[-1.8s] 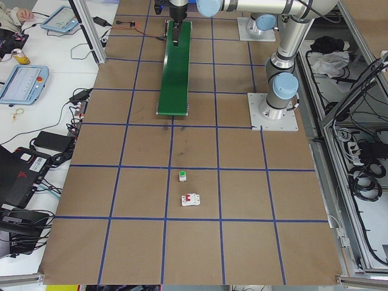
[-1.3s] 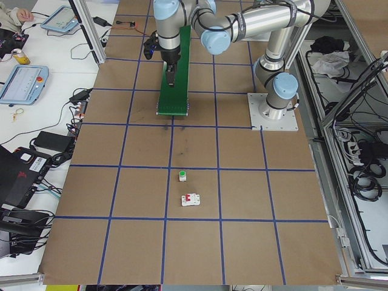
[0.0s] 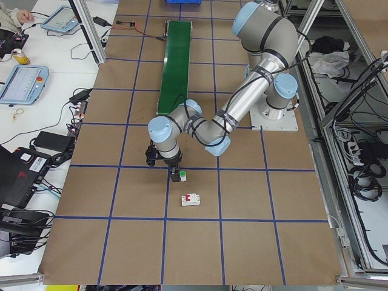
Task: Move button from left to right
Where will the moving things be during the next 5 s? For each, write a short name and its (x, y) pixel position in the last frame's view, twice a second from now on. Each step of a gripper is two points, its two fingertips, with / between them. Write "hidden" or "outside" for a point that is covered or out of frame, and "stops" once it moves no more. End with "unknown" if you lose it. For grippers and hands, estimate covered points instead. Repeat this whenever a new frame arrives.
green push button with white body: (182, 176) (182, 176) (182, 176) (182, 176) (183, 174) (183, 165) (175, 128) (170, 109) (167, 99) stops
robot's left gripper: (179, 180)/(179, 162) (183, 180)/(182, 162) (184, 181)/(183, 164) (183, 182)/(183, 171) (183, 177)/(183, 177) (185, 167)/(185, 167) (176, 128)/(176, 128) (167, 103)/(167, 103) (165, 97)/(165, 97) (167, 104)/(169, 98) (167, 108)/(170, 94)

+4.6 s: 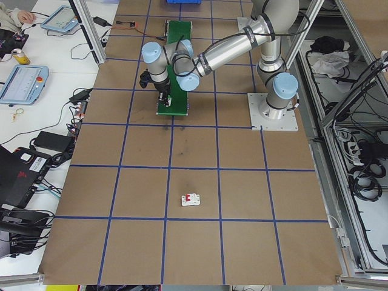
green push button with white body: (168, 101) (169, 97) (170, 91) (171, 83) (172, 75) (172, 68) (173, 61) (173, 55) (174, 49) (175, 43) (175, 37)
robot's left gripper: (166, 106)/(169, 97) (169, 107)/(171, 93) (184, 86)/(183, 73) (190, 60)/(188, 48) (192, 52)/(189, 40) (191, 48)/(188, 35) (190, 47)/(188, 35) (194, 43)/(192, 31) (196, 41)/(193, 29) stops
robot's right gripper: outside outside outside outside (180, 12)/(182, 4) (174, 26)/(180, 20) (170, 29)/(178, 25) (167, 33)/(176, 31) (169, 43)/(178, 39) (172, 46)/(178, 40) (171, 41)/(176, 34)

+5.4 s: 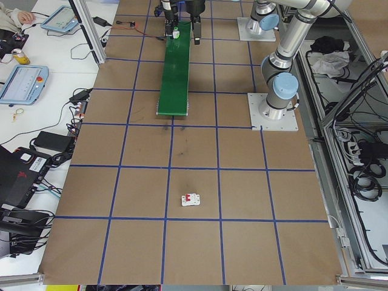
robot's left gripper: (197, 44)/(195, 31) (198, 43)/(197, 31) (195, 53)/(195, 41) (190, 61)/(190, 48) (191, 62)/(191, 49) (194, 60)/(194, 48) (196, 58)/(196, 45) (196, 56)/(196, 43) (199, 53)/(199, 41) (201, 51)/(201, 39) (204, 50)/(203, 38)
robot's right gripper: (174, 38)/(174, 38) (175, 30)/(175, 30) (172, 16)/(172, 16) outside outside outside outside outside outside outside outside

